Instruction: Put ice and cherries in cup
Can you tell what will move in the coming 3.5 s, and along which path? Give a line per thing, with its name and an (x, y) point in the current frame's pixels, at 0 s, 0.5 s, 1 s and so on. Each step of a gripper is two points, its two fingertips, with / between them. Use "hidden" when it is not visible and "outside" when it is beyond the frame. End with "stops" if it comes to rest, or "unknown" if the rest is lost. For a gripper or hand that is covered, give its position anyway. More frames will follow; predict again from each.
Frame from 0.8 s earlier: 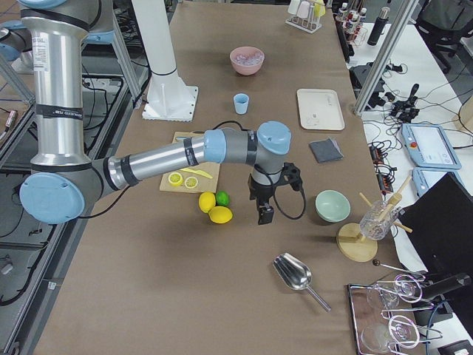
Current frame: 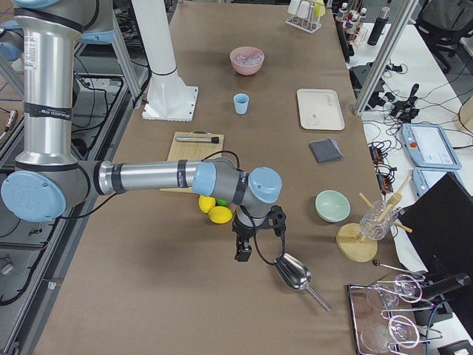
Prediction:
robot's right gripper: (235, 232)/(238, 258) (238, 231)/(241, 257) (237, 231)/(239, 257) (230, 235)/(232, 261) stops

